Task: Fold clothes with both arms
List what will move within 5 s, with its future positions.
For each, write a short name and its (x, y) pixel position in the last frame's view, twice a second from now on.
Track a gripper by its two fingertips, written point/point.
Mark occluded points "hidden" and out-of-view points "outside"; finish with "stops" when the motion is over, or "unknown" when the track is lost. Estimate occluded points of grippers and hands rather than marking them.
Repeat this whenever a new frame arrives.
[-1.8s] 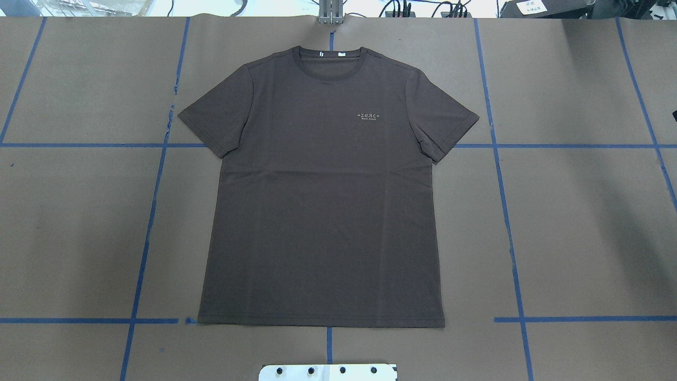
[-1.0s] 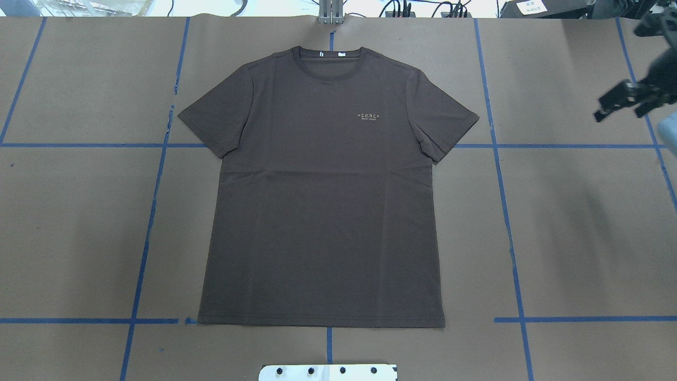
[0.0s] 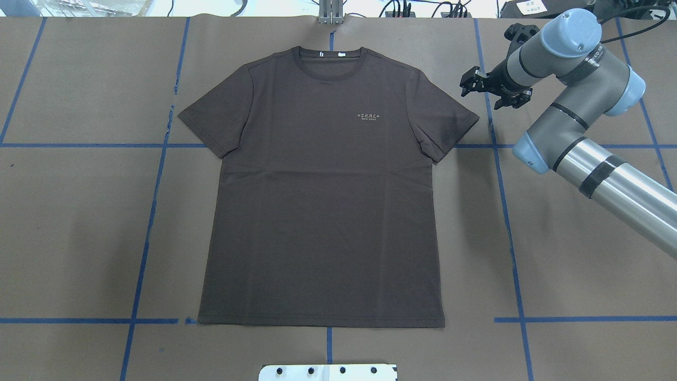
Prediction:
robot's left gripper: outside outside outside outside outside outside outside (78, 77)/(114, 69) (149, 105)/(182, 95) (160, 107)/(190, 99) (173, 122)/(198, 116)
robot's right gripper: (464, 95)/(494, 106) (462, 106)/(488, 116) (469, 116)/(477, 119) (459, 117)/(461, 118) (414, 98)/(414, 99) (370, 99)/(374, 100) (349, 83)/(376, 94) (389, 70)/(424, 87) (406, 73)/(441, 89) (408, 71)/(442, 88) (410, 76)/(444, 93)

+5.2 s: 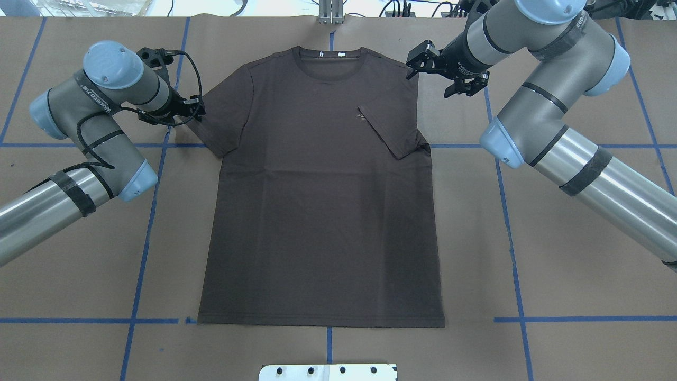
robot's left gripper: (176, 124)/(200, 119) (189, 118)/(198, 116) (216, 100)/(217, 100) (248, 96)/(249, 96) (271, 104)/(280, 102) (269, 130)/(300, 123) (251, 150)/(282, 143) (248, 153)/(279, 147) (246, 154)/(277, 147) stops
robot's right gripper: (409, 77)/(444, 94) (412, 82)/(447, 99) (416, 85)/(451, 101) (421, 86)/(455, 102) (421, 86)/(455, 102) (416, 124)/(450, 142) (400, 239)/(434, 260) (406, 298)/(439, 324) (420, 306)/(450, 329) (427, 311)/(448, 327) (435, 317)/(436, 318)

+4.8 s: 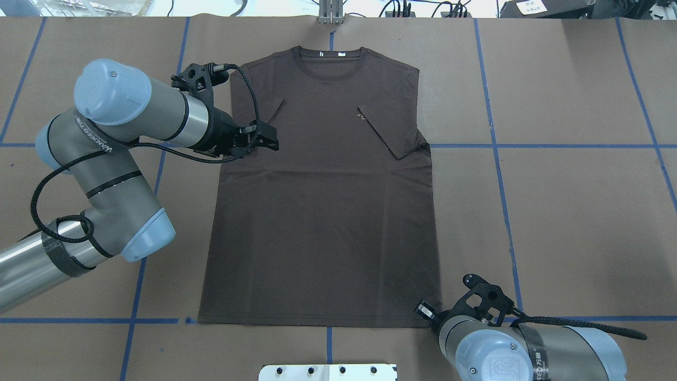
dark brown T-shirt: (325, 193) (325, 193) (325, 193) (325, 193) (325, 193) (325, 193) (328, 204) (332, 217) (329, 201) (329, 175) (329, 155)
robot's left gripper: (245, 153)/(277, 146) (222, 187)/(255, 175) (195, 282)/(228, 267) (198, 313)/(228, 298) (195, 316)/(224, 301) (205, 316)/(216, 310) (218, 330)/(219, 329) (222, 348)/(224, 347) (225, 297)/(226, 297) (229, 191)/(230, 190) (214, 129)/(215, 128)
robot's right gripper: (435, 317)/(438, 319) (436, 313)/(437, 314) (434, 312)/(435, 313) (436, 311)/(437, 312) (436, 311)/(437, 312) (437, 311)/(438, 312) (454, 313)/(455, 314) (467, 329)/(468, 330) (446, 256)/(447, 256) (442, 163)/(443, 164) (437, 116)/(438, 116)

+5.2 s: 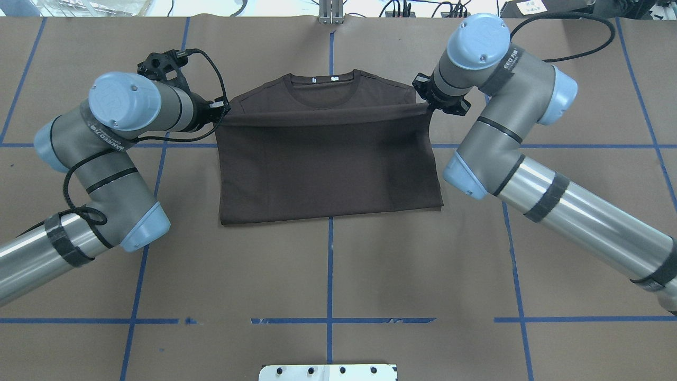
dark brown T-shirt: (328, 150) (325, 148) (325, 148) (325, 148) (325, 148) (325, 148) (325, 148) (334, 167) (345, 204) (358, 244) (366, 271)
robot's left gripper: (217, 118)/(218, 118) (223, 105)/(225, 104) (218, 97)/(234, 90) (211, 102)/(228, 94) (210, 106)/(228, 98) (212, 104)/(230, 95) (212, 104)/(231, 96) (213, 104)/(231, 95) (224, 112)/(243, 103) (245, 164)/(265, 154) (241, 239)/(263, 225)
robot's right gripper: (432, 107)/(433, 108) (422, 103)/(424, 104) (405, 90)/(424, 102) (410, 143)/(435, 163) (415, 180)/(439, 203) (417, 194)/(439, 215) (427, 201)/(430, 204) (430, 225)/(430, 225) (431, 344)/(431, 345) (433, 375)/outside (426, 257)/(464, 297)

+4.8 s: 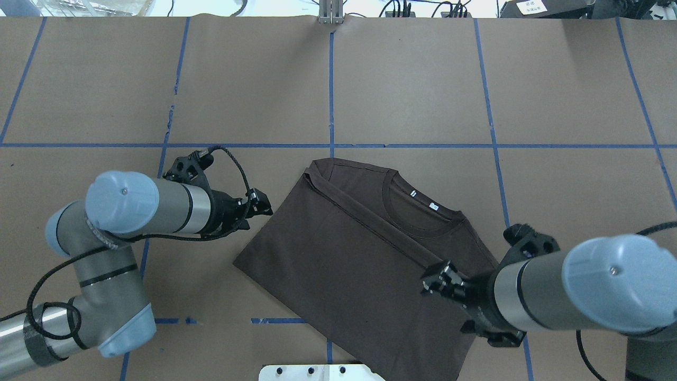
dark brown T-shirt: (366, 271) (366, 271) (366, 271) (366, 271) (367, 271) (360, 255) (338, 219) (318, 192) stops
robot's left gripper: (250, 220)/(271, 207) (235, 252)/(258, 238) (235, 267)/(259, 255) (241, 280)/(261, 270) (260, 274)/(261, 274) (251, 236)/(251, 236) (253, 126)/(254, 125) (261, 96)/(269, 92) (236, 126)/(256, 115) (226, 131)/(246, 121) (225, 132)/(245, 121)
robot's right gripper: (427, 298)/(460, 329) (425, 222)/(461, 264) (422, 216)/(457, 257) (422, 216)/(457, 256) (424, 215)/(458, 256) (424, 213)/(459, 253) (416, 200)/(448, 238) (376, 199)/(410, 230) (354, 233)/(394, 242) (342, 253)/(382, 250) (344, 266)/(384, 260)

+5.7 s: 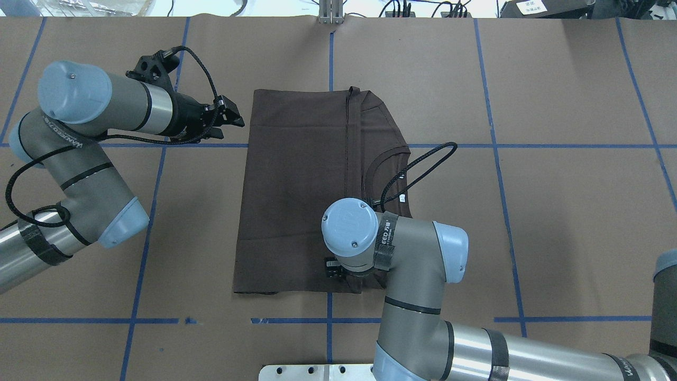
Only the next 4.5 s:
dark brown T-shirt: (318, 192) (330, 197) stops
robot's left gripper: (223, 134)/(243, 122) (223, 134)/(242, 122) (225, 132)/(244, 120) (226, 131)/(245, 119) (227, 130)/(247, 119) (229, 128)/(249, 117) (229, 128)/(248, 116) (230, 128)/(249, 116) (230, 206)/(249, 190) (250, 294)/(268, 278)
robot's right gripper: (347, 274)/(386, 268) (383, 278)/(423, 270) (441, 271)/(480, 258) (413, 269)/(454, 266) (379, 276)/(416, 297) (387, 275)/(414, 296) (396, 283)/(404, 289) (397, 284)/(398, 285) stops

